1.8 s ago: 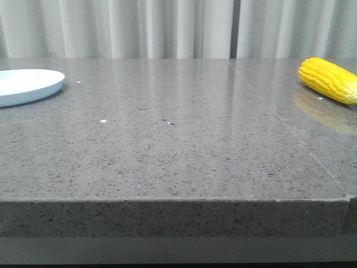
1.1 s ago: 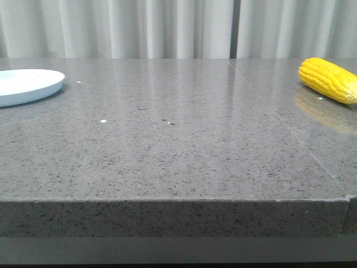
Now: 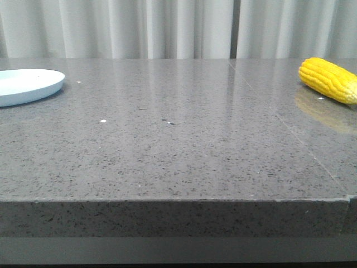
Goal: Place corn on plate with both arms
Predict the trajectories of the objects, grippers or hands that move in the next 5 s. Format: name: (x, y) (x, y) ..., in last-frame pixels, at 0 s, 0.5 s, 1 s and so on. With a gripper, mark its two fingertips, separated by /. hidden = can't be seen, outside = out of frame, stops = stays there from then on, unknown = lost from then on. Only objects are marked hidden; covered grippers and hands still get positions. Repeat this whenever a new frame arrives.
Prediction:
light blue plate: (6, 88) (6, 88) (6, 88) (6, 88) (6, 88) (6, 88) (6, 88) (7, 86) (32, 63) (81, 79) (130, 95)
robot's left gripper: outside outside outside outside outside outside outside outside outside (92, 24)/(93, 23) (131, 63)/(132, 62)

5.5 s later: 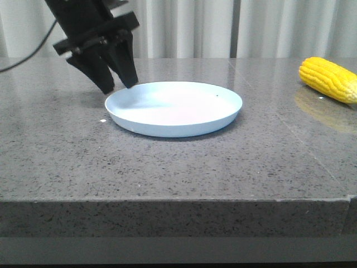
yellow corn cob: (331, 80) (331, 80) (331, 80) (331, 80) (331, 80) (331, 80) (331, 80) (332, 81) (331, 70) (282, 38) (199, 35)
robot's left gripper: (113, 67)/(131, 63) outside outside outside outside stops
robot's right gripper: outside outside outside outside outside outside (356, 36)/outside (312, 73)/(351, 72) (319, 84)/(341, 83) (271, 29)/(293, 30) (176, 41)/(201, 46)

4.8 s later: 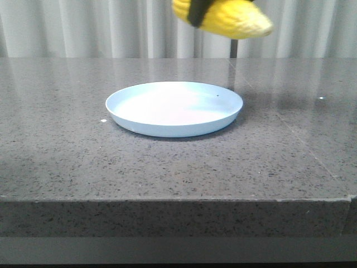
yellow corn cob: (221, 15) (180, 64) (172, 89) stops
robot's right gripper: (198, 23)/(221, 28) (161, 75)/(185, 80) (152, 74)/(192, 82) outside outside outside outside outside stops

